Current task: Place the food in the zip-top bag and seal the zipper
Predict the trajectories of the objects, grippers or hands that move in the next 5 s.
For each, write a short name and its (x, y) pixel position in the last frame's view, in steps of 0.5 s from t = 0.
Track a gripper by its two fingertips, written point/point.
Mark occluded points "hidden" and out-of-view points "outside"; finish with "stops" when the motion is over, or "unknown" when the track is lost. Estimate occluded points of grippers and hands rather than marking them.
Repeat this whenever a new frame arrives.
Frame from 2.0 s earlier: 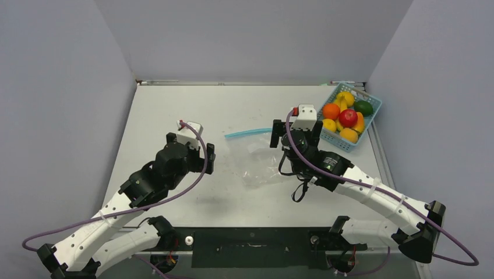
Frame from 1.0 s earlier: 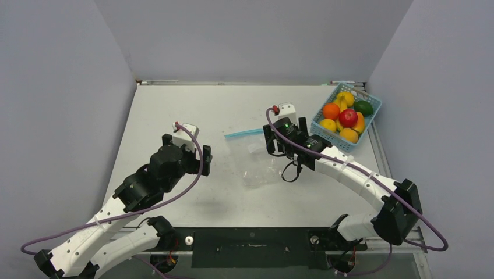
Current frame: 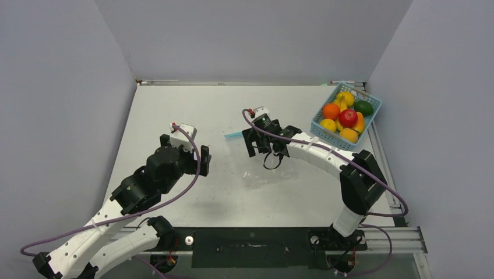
clear zip-top bag with blue zipper: (261, 156) (261, 156) (261, 156) (260, 158) (260, 160) (260, 164) (260, 172) (257, 181) (254, 183) (251, 184) (250, 186)
robot's left gripper: (186, 148)/(210, 155) (186, 148)/(210, 155) (186, 148)/(210, 155) (186, 148)/(210, 155) (186, 148)/(210, 155) (186, 148)/(210, 155) (186, 148)/(210, 155) (188, 148)/(212, 156) (198, 156)/(219, 161) (210, 166)/(227, 169) (222, 172)/(231, 174)
robot's right gripper: (251, 150)/(270, 143) (250, 152)/(269, 146) (251, 153)/(267, 147) (258, 153)/(261, 151) (260, 154)/(261, 154) (261, 148)/(261, 148) (262, 162)/(262, 161) (263, 170)/(263, 170) (260, 173)/(260, 173) (259, 176)/(259, 176) (259, 181)/(259, 181)

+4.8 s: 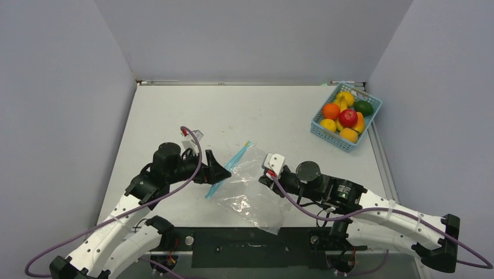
clear zip-top bag with blue zipper: (250, 187) (250, 185) (248, 183) (235, 174) (227, 172) (225, 171) (227, 171) (228, 172) (228, 172) (228, 171) (232, 169)
robot's left gripper: (218, 172)/(230, 174) (228, 175)/(228, 175) (228, 175)/(228, 175) (225, 165)/(225, 165) (223, 161)/(223, 161) (224, 161)/(224, 161) (224, 160)/(224, 160) (224, 160)/(224, 160) (225, 161)/(225, 161) (224, 161)/(226, 161) (219, 156)/(229, 159)
robot's right gripper: (259, 180)/(259, 179) (259, 181)/(259, 181) (262, 180)/(262, 180) (261, 177)/(272, 163) (253, 165)/(271, 151) (232, 150)/(252, 141) (222, 143)/(239, 138) (221, 141)/(233, 138) (223, 143)/(225, 143) (224, 144)/(224, 144) (230, 143)/(230, 143)

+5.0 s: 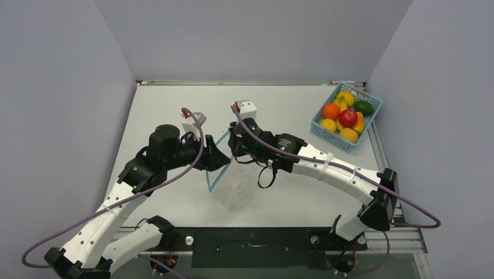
clear zip-top bag with blue zipper: (232, 170) (238, 168) (238, 169) (237, 169) (234, 168) (227, 166) (220, 164) (215, 166) (210, 165) (205, 165) (200, 163)
robot's left gripper: (220, 157)/(229, 160) (212, 145)/(224, 148) (214, 150)/(226, 152) (222, 155)/(232, 157) (222, 159)/(226, 159) (216, 157)/(216, 157) (205, 145)/(205, 145) (202, 146)/(202, 146) stops
robot's right gripper: (229, 143)/(229, 143) (239, 144)/(239, 144) (239, 145)/(240, 145) (235, 144)/(236, 144) (235, 144)/(236, 144) (237, 144)/(237, 144) (246, 143)/(246, 143) (242, 145)/(242, 145) (236, 143)/(236, 143) (235, 142)/(239, 142) (236, 139)/(244, 137)

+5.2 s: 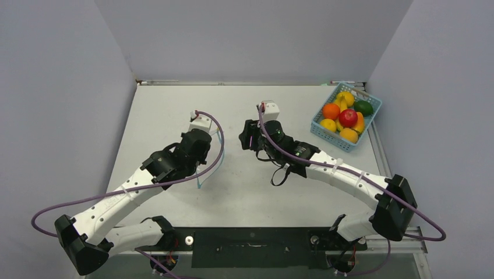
light blue plastic basket: (347, 116) (347, 116) (347, 116) (347, 116) (347, 116) (342, 117) (338, 118) (324, 125) (304, 137) (292, 149) (283, 156)
red apple: (348, 118) (348, 118) (348, 118) (348, 118) (349, 118) (345, 119) (341, 119) (329, 127) (308, 137) (295, 150) (287, 156)
round orange: (331, 111) (331, 111) (331, 111) (331, 111) (332, 112) (328, 114) (324, 117) (311, 128) (290, 144) (277, 158) (269, 165)
green avocado: (363, 108) (363, 108) (363, 108) (363, 108) (363, 108) (356, 107) (349, 105) (334, 111) (309, 119) (296, 129) (289, 134)
yellow bell pepper: (346, 99) (346, 99) (346, 99) (346, 99) (346, 99) (338, 99) (331, 99) (315, 107) (289, 118) (276, 131) (267, 136)
yellow bananas: (341, 114) (341, 114) (341, 114) (341, 114) (341, 114) (337, 115) (333, 115) (320, 124) (299, 135) (286, 148) (279, 153)
orange-yellow mango: (358, 123) (358, 123) (358, 123) (358, 123) (358, 123) (354, 122) (349, 122) (336, 128) (316, 137) (304, 148) (296, 153)
yellow lemon: (328, 126) (328, 126) (328, 126) (328, 126) (328, 126) (326, 128) (324, 131) (314, 142) (299, 158) (288, 171) (281, 176)
golden round fruit: (349, 136) (349, 136) (349, 136) (349, 136) (349, 136) (346, 137) (343, 138) (334, 145) (318, 157) (308, 169) (300, 175)
robot's right gripper: (241, 135)/(251, 134) (278, 116)/(291, 117) (298, 111)/(310, 114) (309, 111)/(320, 114) (311, 112)/(319, 115) (314, 113)/(315, 113) (311, 119)/(312, 119) (297, 132)/(298, 133) (281, 147)/(281, 147) (267, 167)/(267, 167) (258, 174)/(259, 174)

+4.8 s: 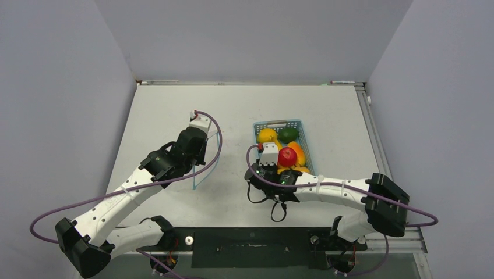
red apple: (287, 156) (287, 156) (287, 156) (287, 156) (287, 156) (287, 156) (287, 156) (283, 148) (255, 146) (238, 149) (220, 152)
robot's right gripper: (259, 175)/(260, 175) (252, 169)/(259, 169) (260, 153)/(276, 153) (274, 145)/(298, 146) (278, 152)/(299, 152) (277, 154)/(298, 154) (281, 154)/(293, 154) (275, 142)/(289, 142) (250, 142)/(263, 141) (225, 144)/(237, 142) (215, 150)/(226, 147)

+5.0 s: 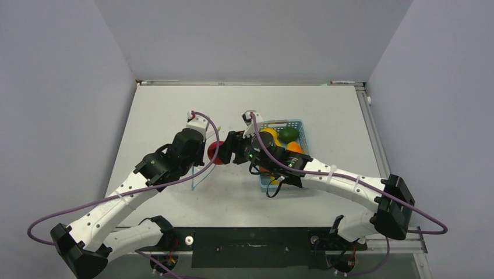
red apple: (218, 153) (215, 153) (214, 158) (197, 165) (191, 171) stops
robot's right gripper: (214, 150)/(226, 148) (209, 151)/(220, 149) (208, 155)/(219, 153) (205, 159)/(222, 155) (210, 155)/(229, 151) (238, 147)/(259, 144) (266, 151)/(286, 150) (268, 159)/(286, 158) (262, 162)/(278, 161) (263, 163)/(275, 162) (267, 159)/(279, 158)

